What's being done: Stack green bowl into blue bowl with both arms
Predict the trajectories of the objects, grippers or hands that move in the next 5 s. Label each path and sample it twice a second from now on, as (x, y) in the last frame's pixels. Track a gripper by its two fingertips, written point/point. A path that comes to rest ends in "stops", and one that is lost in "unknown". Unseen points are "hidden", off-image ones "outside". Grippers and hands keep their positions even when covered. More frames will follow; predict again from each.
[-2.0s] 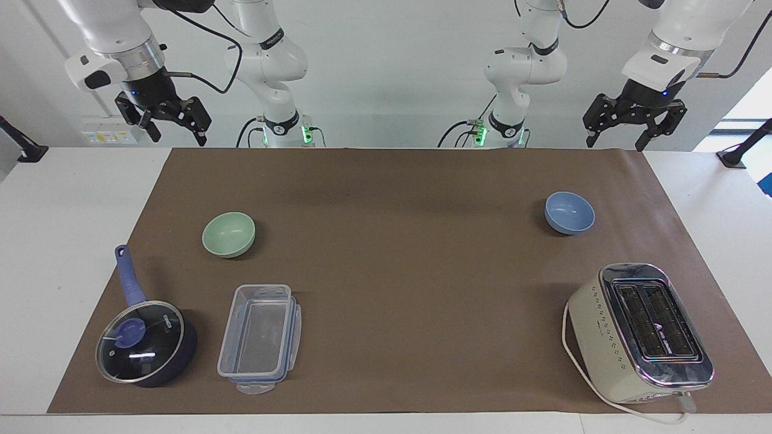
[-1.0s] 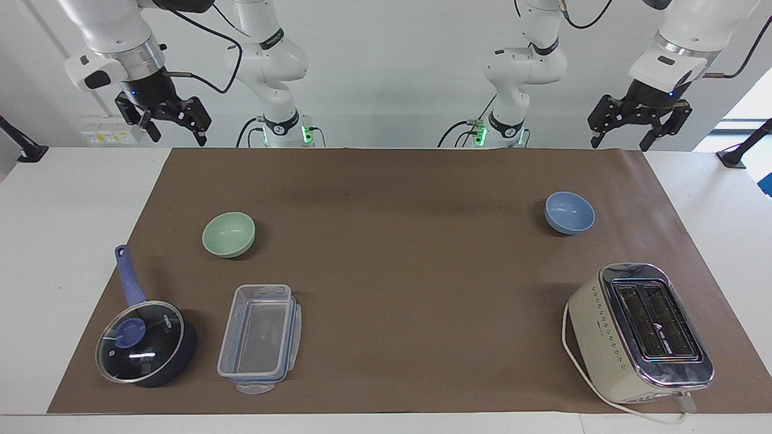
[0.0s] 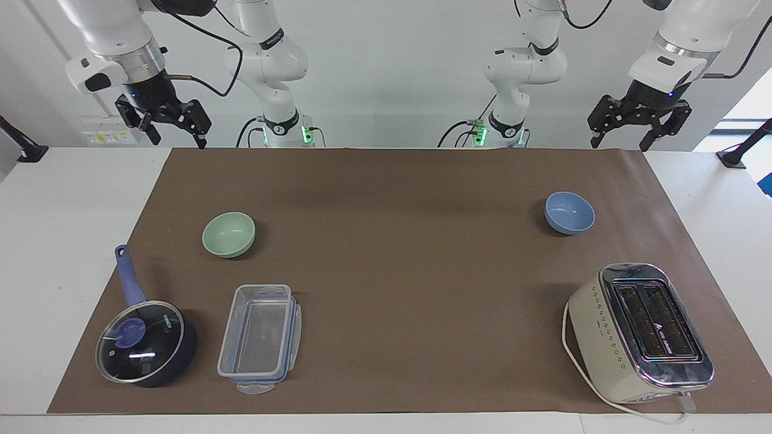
robot's left gripper: (597, 145)/(642, 148) (597, 145)/(642, 148) (597, 145)/(642, 148) (600, 146)/(645, 149) (592, 150)/(635, 152) (572, 170)/(610, 173) (584, 188)/(617, 193) (586, 204)/(616, 209) (583, 216)/(609, 220) (584, 218)/(592, 219) (583, 211)/(584, 211)

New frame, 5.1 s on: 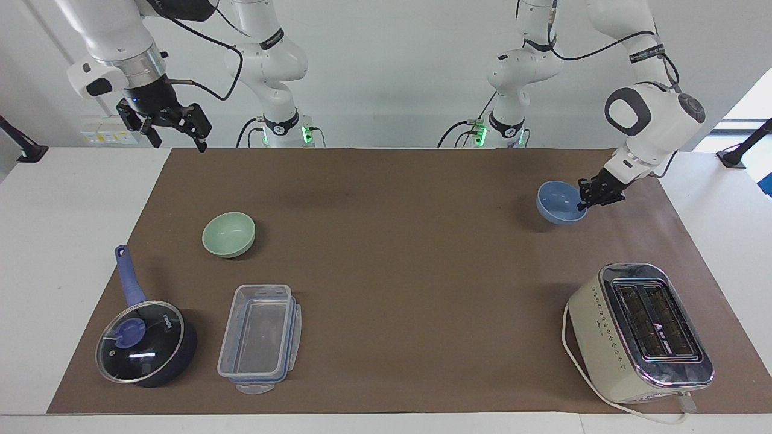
green bowl: (228, 234) (228, 234) (228, 234) (228, 234) (228, 234) (228, 234) (228, 234) (228, 234) (228, 234) (227, 229) (226, 218)
blue bowl: (561, 203) (493, 195) (417, 197) (384, 205) (378, 209) stops
robot's left gripper: (580, 209)/(581, 210) (513, 204)/(515, 204) (438, 203)/(439, 203) (404, 209)/(405, 209) (397, 211)/(399, 211) (391, 210)/(417, 212) (467, 198)/(502, 202) (578, 165)/(622, 171) (599, 155)/(645, 162) (597, 150)/(643, 156) (597, 148)/(643, 153)
robot's right gripper: (159, 145)/(202, 149) (160, 145)/(202, 149) (160, 145)/(202, 150) (160, 145)/(202, 149) (160, 146)/(203, 150) (155, 164)/(195, 169) (179, 212)/(216, 213) (188, 236)/(222, 233) (194, 239)/(226, 235) (208, 241)/(216, 240) (205, 235)/(206, 235)

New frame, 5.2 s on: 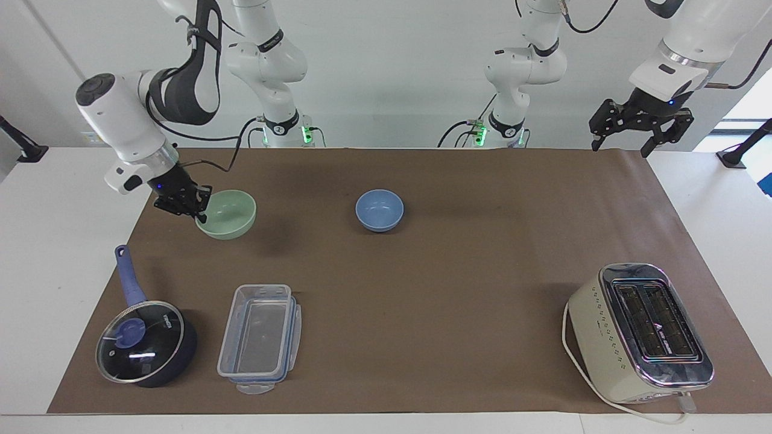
green bowl: (226, 213) (240, 183) (301, 176) (354, 184) (378, 194) (382, 199) (381, 201) stops
robot's right gripper: (202, 220)/(203, 220) (214, 192)/(215, 192) (273, 184)/(275, 183) (331, 189)/(332, 189) (351, 198)/(352, 198) (359, 204)/(360, 204) stops

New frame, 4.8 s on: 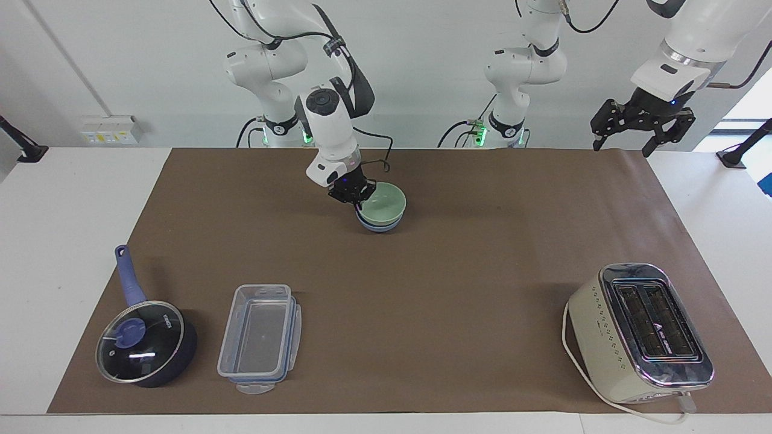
robot's right gripper: (358, 209)/(360, 209) (357, 209)/(361, 209) (357, 209)/(361, 209) (354, 210)/(365, 209) (341, 210)/(368, 206) (288, 202)/(325, 201) (259, 178)/(299, 179) (224, 147)/(267, 151) (178, 124)/(218, 131) (158, 120)/(200, 127) (163, 133)/(205, 139)

